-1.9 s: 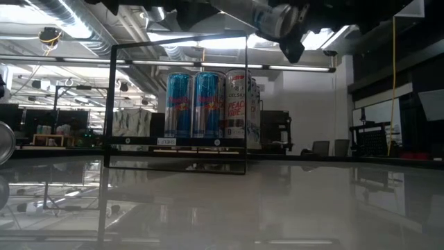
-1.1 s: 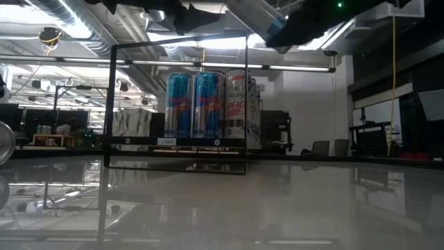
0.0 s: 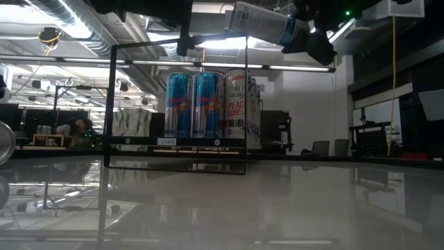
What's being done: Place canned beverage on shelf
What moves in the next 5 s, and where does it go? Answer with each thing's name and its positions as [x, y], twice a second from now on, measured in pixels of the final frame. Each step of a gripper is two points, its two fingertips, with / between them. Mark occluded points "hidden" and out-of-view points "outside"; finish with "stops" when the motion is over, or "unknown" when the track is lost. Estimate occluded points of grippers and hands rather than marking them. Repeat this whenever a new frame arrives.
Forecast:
white Celsius Arctic Vibe can: [267, 24] [264, 18] [262, 19] [261, 19] [261, 20] [262, 20] [262, 19] [263, 19] [262, 17] [262, 11] hidden
robot's left gripper: [225, 38]/outside [227, 34]/outside [228, 32]/outside [235, 39]/[239, 2] [252, 32]/outside [252, 32]/[253, 1] [252, 28]/[253, 5] [251, 29]/[254, 4] [251, 26]/[253, 2] [251, 20]/outside outside
robot's right gripper: [283, 49]/[284, 30] [278, 43]/[278, 22] [276, 41]/[275, 20] [276, 43]/[274, 21] [277, 44]/[274, 22] [277, 45]/[274, 23] [277, 45]/[274, 22] [277, 45]/[274, 20] [284, 43]/[284, 19] [295, 35]/[300, 14] [316, 25]/[324, 10]

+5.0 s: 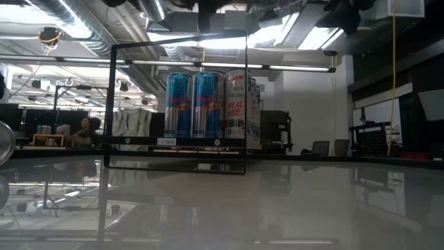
white Celsius Arctic Vibe can: hidden [201, 0] [154, 18] [156, 32] [157, 46] [157, 66] [160, 80] [162, 87] [159, 90] [155, 92] [154, 92]
robot's left gripper: outside [199, 0]/outside [141, 33]/[141, 7] [147, 31]/[146, 13] [155, 42]/[152, 27] [157, 60]/[151, 46] [160, 73]/[155, 61] [162, 80]/[158, 71] [159, 83]/[152, 75] [157, 84]/[149, 76] [157, 86]/[148, 76]
robot's right gripper: [316, 25]/[324, 10] [317, 22]/[327, 11] [310, 15]/[321, 12] [296, 11]/[303, 16] [281, 29]/[286, 35] [280, 28]/[285, 35] [280, 28]/[284, 34] [282, 34]/[286, 39] stops

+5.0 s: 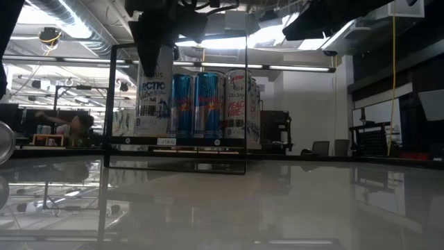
robot's left gripper: [157, 86]/[148, 76] [156, 82]/[148, 71] [155, 72]/[147, 58] [144, 56]/[136, 39] [111, 22]/outside [120, 10]/outside [117, 32]/outside [129, 35]/outside [134, 28]/outside stops
robot's right gripper: [283, 34]/[286, 40] [283, 34]/[286, 40] [283, 34]/[286, 40] [283, 34]/[286, 40] [283, 34]/[286, 40] [286, 28]/[288, 38] [319, 14]/[317, 37] outside/[333, 18] outside/[407, 26] outside outside

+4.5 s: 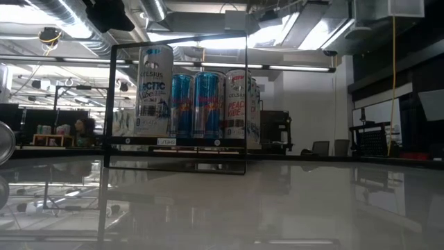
robot's left gripper: [134, 28]/outside [134, 28]/outside [133, 28]/outside [133, 28]/outside [133, 28]/outside [133, 28]/outside [134, 28]/outside [134, 28]/outside [134, 27]/outside [143, 13]/outside outside
robot's right gripper: outside outside outside outside outside outside outside outside outside outside [395, 12]/[399, 40]

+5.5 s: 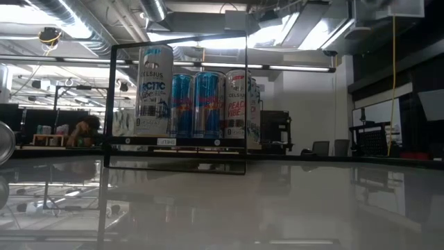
blue Red Bull can: hidden hidden [282, 2] [289, 4] [295, 0] [298, 0] stops
robot's right gripper: outside outside outside outside outside outside outside outside outside outside outside/[257, 14]

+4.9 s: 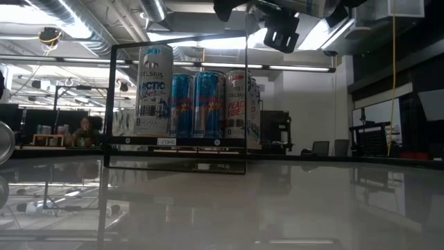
blue Red Bull can: [300, 1] [297, 0] [267, 3] [244, 52] [232, 78] [225, 93] [225, 97] [222, 101] stops
robot's left gripper: outside outside outside [232, 44]/[233, 31] [226, 66]/[227, 57] [224, 81]/[224, 75] [224, 82]/[224, 76] [225, 82]/[225, 74] [233, 78]/[235, 70] [245, 54]/[249, 45] [229, 26]/[228, 17]
robot's right gripper: outside/[258, 7] outside/[262, 8] [293, 6]/[286, 45] [279, 39]/[281, 67] [273, 60]/[277, 85] [271, 67]/[275, 92] stops

